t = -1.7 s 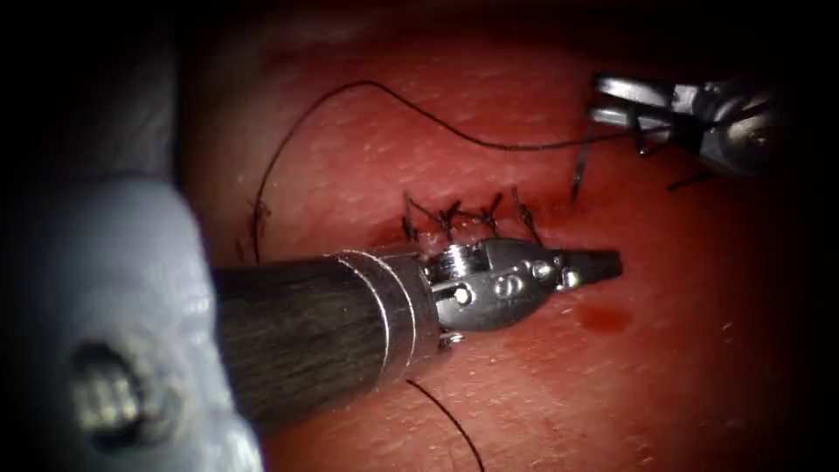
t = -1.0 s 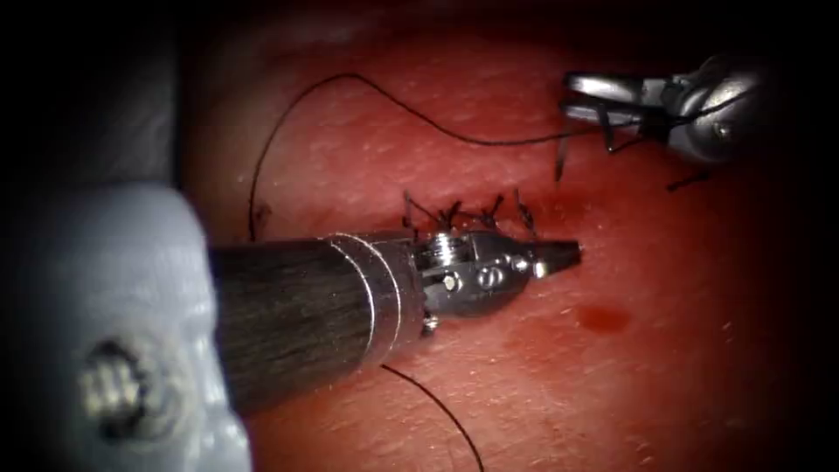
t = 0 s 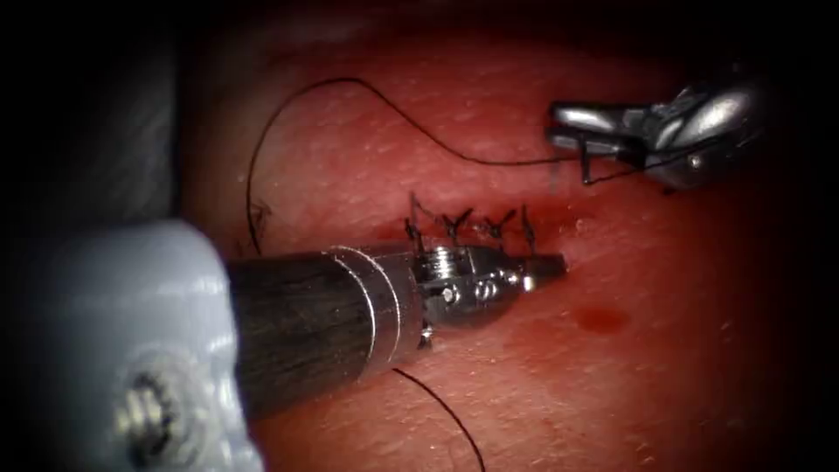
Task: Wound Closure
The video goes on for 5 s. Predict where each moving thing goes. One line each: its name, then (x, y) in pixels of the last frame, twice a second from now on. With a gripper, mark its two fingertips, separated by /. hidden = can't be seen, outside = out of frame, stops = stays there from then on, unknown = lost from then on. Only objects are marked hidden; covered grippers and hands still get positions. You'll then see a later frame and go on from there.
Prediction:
curved metal suture needle: (570, 151) (569, 180) (568, 209) (568, 222) (563, 228) (568, 230) (582, 226) (596, 222) (599, 194) (595, 172) (594, 164)
black suture thread: (391, 147) (404, 163) (417, 180) (422, 186) (421, 189) (421, 190) (422, 187) (424, 185) (414, 169) (405, 159) (404, 157)
right gripper: (551, 110)/(548, 135) (548, 143)/(545, 167) (545, 176)/(542, 200) (544, 192)/(541, 216) (539, 201)/(534, 225) (545, 203)/(538, 226) (559, 197)/(553, 220) (573, 192)/(567, 215) (578, 165)/(573, 189) (577, 143)/(573, 168) (575, 135)/(574, 160)

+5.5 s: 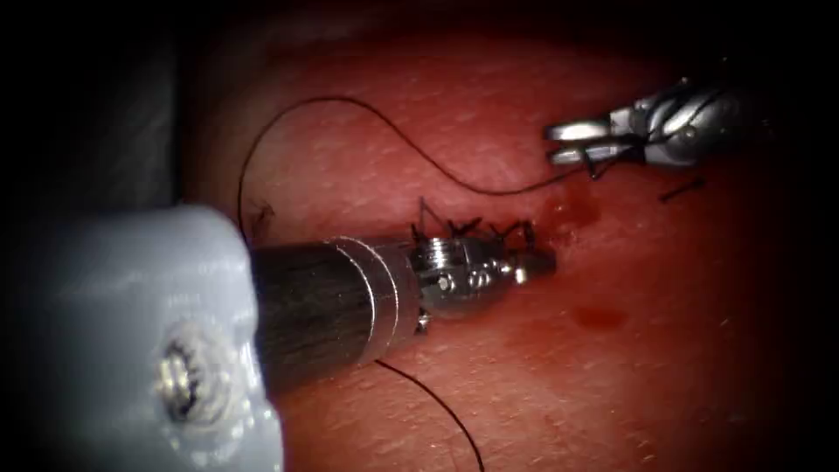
curved metal suture needle: (566, 160) (552, 140) (548, 142) (544, 143) (543, 155) (549, 199) (556, 212) (566, 233) (564, 223) (566, 221) (568, 236)
black suture thread: (399, 157) (391, 152) (386, 152) (381, 152) (377, 154) (375, 163) (376, 164) (380, 173) (378, 175) (378, 176) (377, 181)
left gripper: (554, 257)/(556, 267) (557, 256)/(558, 266) (560, 257)/(561, 268) (563, 258)/(564, 269) (562, 260)/(563, 270) (549, 260)/(550, 270) (551, 261)/(552, 271) (545, 267)/(547, 278) (567, 256)/(566, 303) (602, 245)/(596, 313) (618, 267)/(612, 324)
right gripper: (547, 132)/(549, 157) (535, 109)/(537, 132) (525, 104)/(527, 125) (514, 99)/(517, 117) (508, 104)/(510, 121) (516, 145)/(517, 160) (523, 162)/(526, 176) (536, 180)/(547, 202) (614, 171)/(632, 196) (635, 165)/(655, 189) (628, 171)/(647, 197)

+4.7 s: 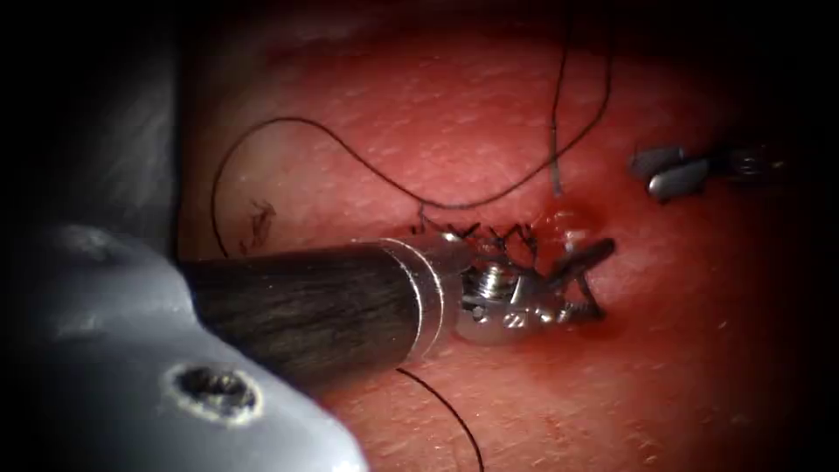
curved metal suture needle: (566, 220) (569, 247) (571, 273) (585, 311) (598, 269) (613, 223) (522, 299) (586, 243) (556, 210) stops
black suture thread: (378, 176) (376, 185) (375, 195) (366, 197) (349, 184) (378, 136) (566, 223) (566, 220) (566, 228) stops
left gripper: (612, 245)/(603, 313) (621, 282)/(618, 332) (630, 319)/(633, 350) (639, 362)/(641, 391) (642, 351)/(640, 383) (663, 347)/(655, 389) (556, 431)/(549, 468) (627, 354)/(621, 388) (591, 300)/(587, 326) (596, 302)/(593, 328) (600, 299)/(595, 325)
right gripper: (631, 165)/(650, 189) (626, 175)/(645, 202) (622, 185)/(639, 215) (615, 195)/(631, 227) (621, 211)/(638, 244) (620, 237)/(617, 304) (587, 206)/(573, 274) (602, 218)/(591, 288) (621, 218)/(617, 248) (579, 182)/(577, 216) (573, 184)/(570, 212)

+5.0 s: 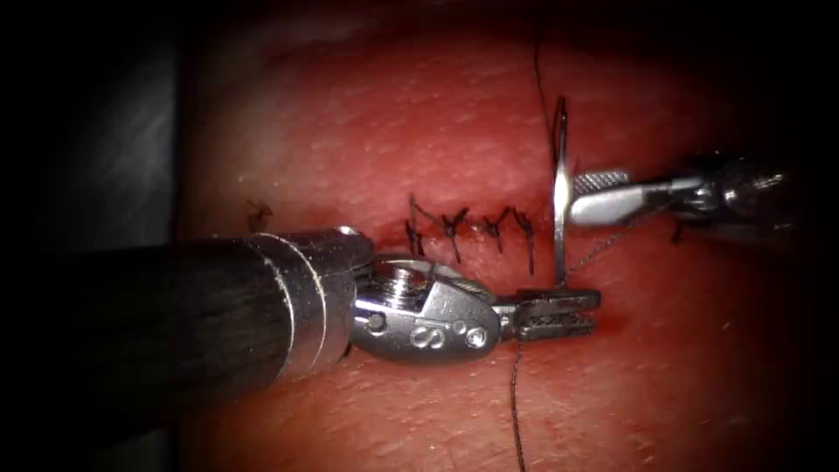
curved metal suture needle: (562, 211) (581, 219) (600, 226) (615, 226) (619, 207) (624, 183) (623, 177) (610, 176) (594, 174) (578, 172) (568, 167)
black suture thread: (570, 228) (573, 225) (576, 222) (582, 220) (589, 222) (590, 223) (590, 223) (592, 225) stops
left gripper: (600, 299)/(595, 325) (607, 310)/(602, 363) (614, 322)/(609, 401) (590, 324)/(587, 366) (566, 231)/(564, 251) (553, 225)/(552, 238) (565, 229)/(565, 241) (562, 229)/(562, 240) (554, 228)/(553, 238) stops
right gripper: (573, 184)/(570, 212) (568, 184)/(567, 205) (563, 185)/(564, 198) (572, 161)/(572, 177) (584, 132)/(584, 154) (600, 95)/(599, 120) (601, 88)/(600, 112) (589, 88)/(588, 112) (574, 89)/(574, 112) (560, 89)/(560, 113) (549, 92)/(548, 118)

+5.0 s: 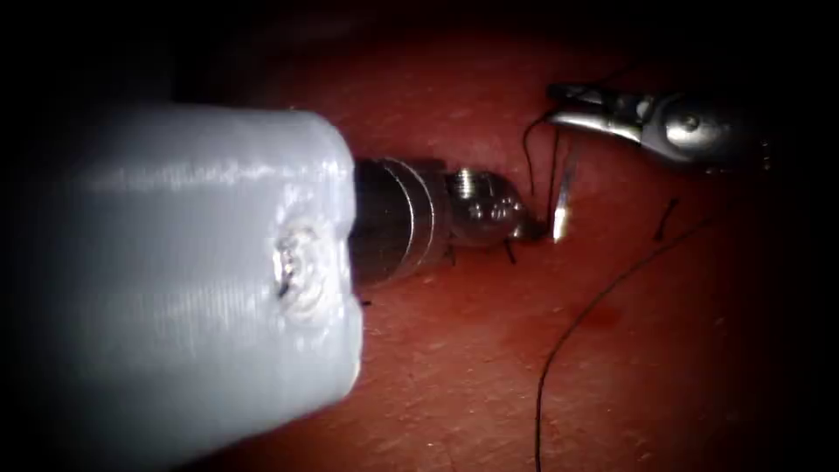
curved metal suture needle: (568, 167) (557, 163) (551, 167) (549, 172) (550, 177) (556, 175) (560, 174) (558, 177) (557, 177) stops
black suture thread: (596, 229) (596, 229) (595, 232) (595, 233) (598, 243) (602, 246) (601, 245) (599, 248) (596, 244) (593, 232) (574, 214)
left gripper: (548, 227)/(547, 236) (543, 227)/(541, 237) (538, 228)/(535, 239) (534, 229)/(532, 239) (526, 228)/(523, 239) (553, 264)/(550, 276) (569, 289)/(568, 302) (565, 293)/(563, 305) stops
right gripper: (549, 92)/(548, 118) (540, 87)/(538, 114) (532, 102)/(529, 129) (528, 117)/(523, 144) (530, 130)/(525, 158) (533, 130)/(530, 157) (534, 127)/(532, 153) (527, 133)/(528, 159) (522, 132)/(524, 157) (519, 122)/(521, 146) (507, 126)/(508, 148)

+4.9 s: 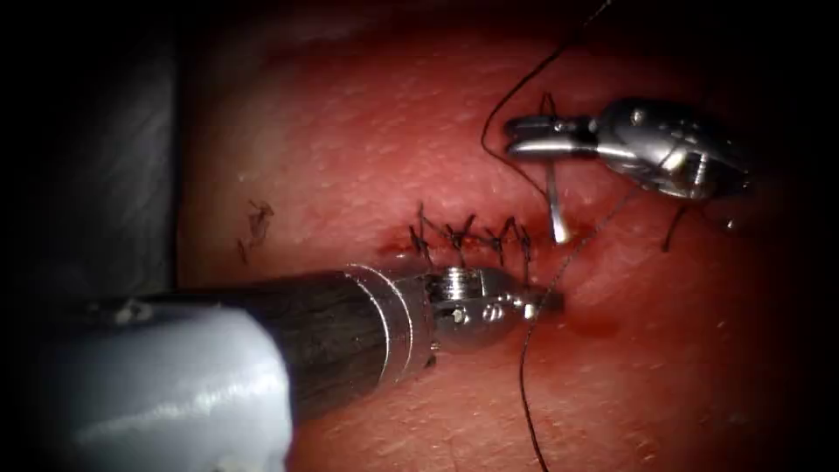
curved metal suture needle: (552, 174) (553, 172) (554, 170) (558, 168) (560, 167) (572, 168) (575, 178) (575, 183) (572, 218) (569, 221) (565, 213)
black suture thread: (574, 215) (572, 211) (572, 208) (573, 207) (574, 207) (577, 202) (575, 202) (574, 202) (604, 269) (612, 258) (614, 224)
left gripper: (564, 296)/(564, 308) (567, 298)/(567, 310) (569, 301)/(569, 312) (569, 302)/(569, 313) (569, 299)/(569, 311) (570, 296)/(570, 309) (572, 302)/(572, 314) (574, 305)/(574, 317) (573, 302)/(573, 314) (573, 292)/(573, 310) (574, 280)/(573, 307)
right gripper: (506, 127)/(507, 149) (509, 123)/(508, 142) (512, 120)/(510, 138) (517, 115)/(516, 133) (519, 110)/(519, 128) (532, 105)/(527, 121) (534, 121)/(530, 133) (535, 128)/(531, 138) (529, 179)/(527, 188) (560, 179)/(565, 187) (600, 164)/(615, 170)

